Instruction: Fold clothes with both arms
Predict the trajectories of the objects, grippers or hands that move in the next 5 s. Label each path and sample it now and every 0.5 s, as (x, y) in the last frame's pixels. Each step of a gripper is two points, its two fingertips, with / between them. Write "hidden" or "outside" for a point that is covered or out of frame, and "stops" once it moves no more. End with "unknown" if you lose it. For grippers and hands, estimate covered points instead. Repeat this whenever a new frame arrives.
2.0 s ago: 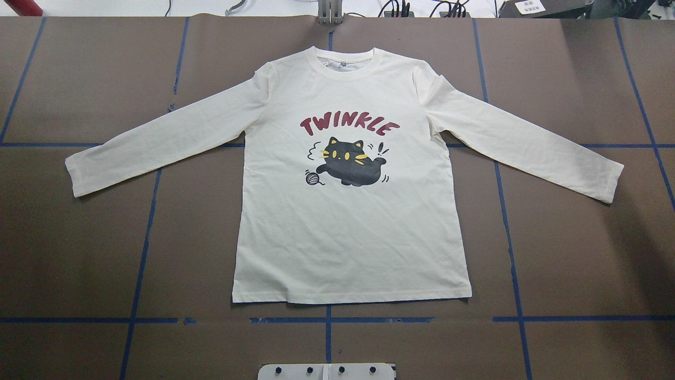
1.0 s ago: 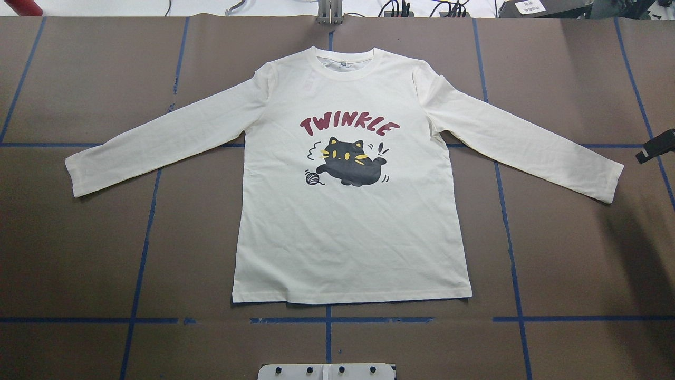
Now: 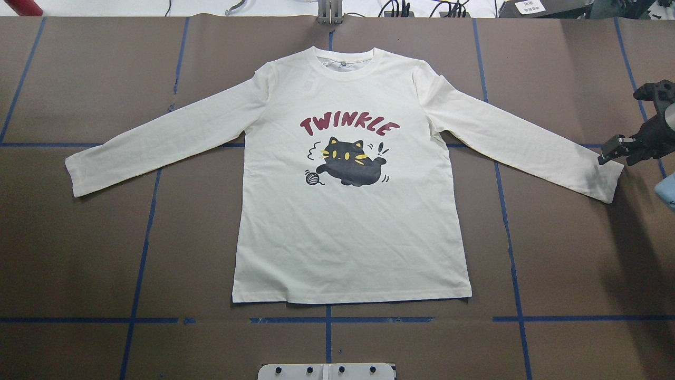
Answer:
white long-sleeve shirt: (346, 175) (346, 175) (340, 175) (325, 176) (315, 177) (315, 177) (315, 177) (315, 177) (315, 177) (316, 177) (322, 177)
robot's left gripper: outside outside outside outside outside outside (29, 147)/(65, 151) (49, 164)/(80, 167) (59, 163)/(81, 166) (81, 158)/(82, 158) (150, 135)/(151, 135)
robot's right gripper: (598, 162)/(625, 163) (609, 169)/(620, 169) (585, 146)/(585, 146) (432, 90)/(432, 90) (269, 115)/(269, 115) (214, 128)/(235, 135) (227, 101)/(270, 122) (310, 106)/(350, 125) (317, 109)/(356, 127) (322, 112)/(361, 130) (368, 110)/(407, 127)

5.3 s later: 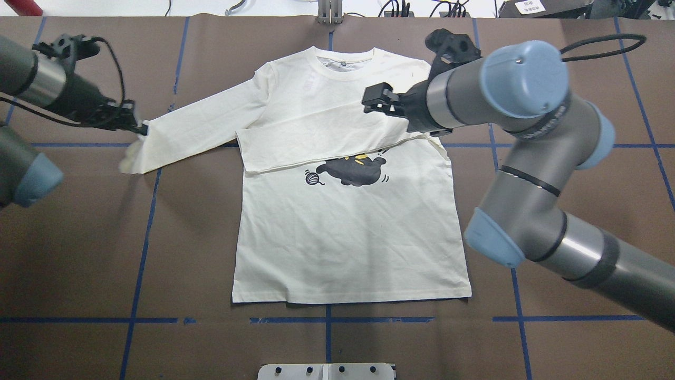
white long-sleeve shirt: (325, 177) (350, 179) stops
robot's left gripper: (239, 131)/(240, 130) (407, 139)/(408, 139) (448, 148)/(457, 145) (380, 142)/(414, 128) (272, 147)/(303, 134) (241, 152)/(273, 140) (238, 153)/(272, 140) (238, 153)/(272, 139) (238, 153)/(273, 139) (238, 154)/(273, 140) (245, 195)/(279, 174)
robot's right gripper: (426, 117)/(464, 133) (540, 123)/(579, 134) (575, 130)/(614, 141) (543, 149)/(580, 161) (470, 207)/(507, 224) (443, 276)/(477, 292) (448, 296)/(479, 313) (451, 292)/(481, 308) (454, 290)/(480, 304) (465, 294)/(466, 295) (463, 290)/(463, 290)

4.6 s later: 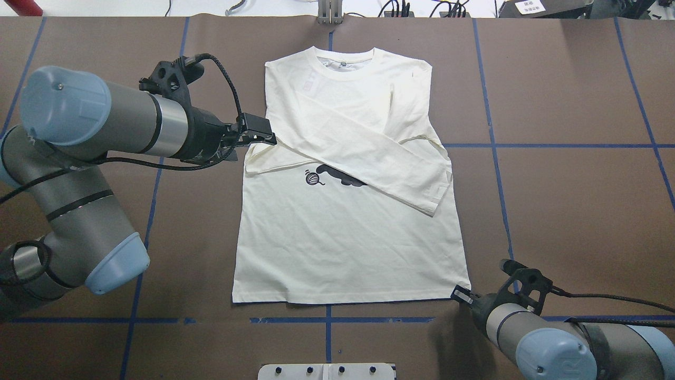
white long-sleeve shirt: (350, 179) (350, 179) (350, 179) (350, 179) (350, 179) (350, 179) (350, 179) (350, 180) (342, 196) (331, 207) (330, 179)
robot's left gripper: (238, 155)/(273, 139) (246, 205)/(281, 184) (220, 265)/(255, 249) (212, 283)/(243, 269) (219, 296)/(246, 285) (223, 304)/(246, 295) (235, 301)/(239, 299) (239, 302)/(239, 302) (209, 323)/(209, 323) (215, 333)/(215, 332) (226, 211)/(227, 211)
robot's right gripper: (466, 294)/(466, 294) (462, 289)/(463, 290) (466, 284)/(466, 285) (464, 284)/(465, 285) (463, 285)/(464, 285) (463, 286)/(463, 286) (462, 285)/(463, 286) (460, 284)/(460, 285) (452, 304)/(453, 305) (455, 309)/(456, 309) (432, 223)/(433, 223)

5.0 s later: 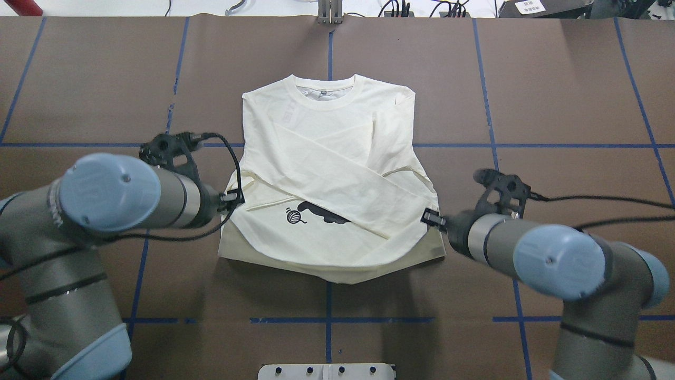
white long-sleeve shirt: (330, 179) (330, 159) (330, 149) (327, 144) (325, 140) (324, 138) (324, 138) (324, 138) (324, 138) (331, 146) (342, 157)
robot's left gripper: (227, 215)/(227, 215) (228, 136)/(228, 136) (225, 105)/(225, 105) (215, 93)/(215, 92) (214, 91)/(219, 90) (212, 87)/(221, 85) (208, 90)/(217, 88) stops
robot's right gripper: (432, 226)/(433, 226) (428, 139)/(429, 139) (425, 99)/(425, 99) (420, 91)/(420, 91) (415, 91)/(419, 92) (402, 104)/(420, 111) (409, 141)/(429, 151) (422, 159)/(443, 169) (419, 171)/(438, 180) (425, 185)/(425, 185) (441, 214)/(441, 215)

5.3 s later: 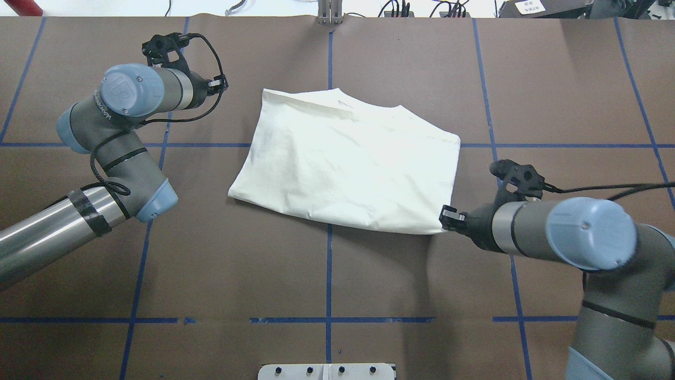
white long-sleeve shirt: (347, 163) (365, 204) (382, 245) (387, 257) (387, 257) (387, 257) (382, 251) (365, 231) (338, 195) (324, 175) (324, 175)
robot's left gripper: (214, 90)/(224, 87) (230, 100)/(242, 95) (257, 175)/(269, 168) (265, 229)/(280, 220) (267, 234)/(279, 228) (269, 232)/(278, 227) (270, 224)/(273, 223) (254, 166)/(255, 166) (263, 86)/(264, 86) (264, 94)/(273, 88) (255, 110)/(265, 104)
robot's right gripper: (453, 258)/(453, 258) (454, 363)/(455, 364) (435, 313)/(470, 324) (433, 244)/(471, 261) (433, 240)/(470, 257) (433, 239)/(471, 256) (433, 238)/(471, 256) (432, 239)/(470, 256) (414, 237)/(451, 255) (378, 233)/(411, 254) (371, 237)/(393, 252)

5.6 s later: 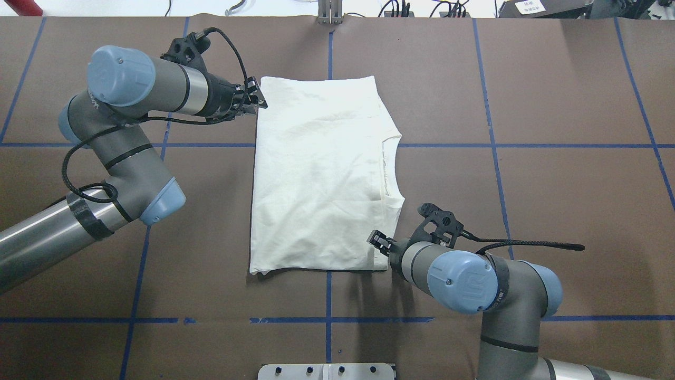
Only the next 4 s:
robot's left gripper: (255, 111)/(265, 104) (255, 112)/(265, 105) (254, 112)/(264, 106) (252, 114)/(262, 107) (251, 114)/(262, 107) (251, 114)/(262, 107) (252, 118)/(262, 111) (249, 183)/(261, 174) (250, 248)/(266, 238)
robot's right gripper: (375, 241)/(397, 255) (378, 245)/(396, 256) (376, 247)/(391, 256) (377, 245)/(391, 255) (379, 245)/(393, 254) (384, 249)/(385, 250) (380, 246)/(381, 247) stops

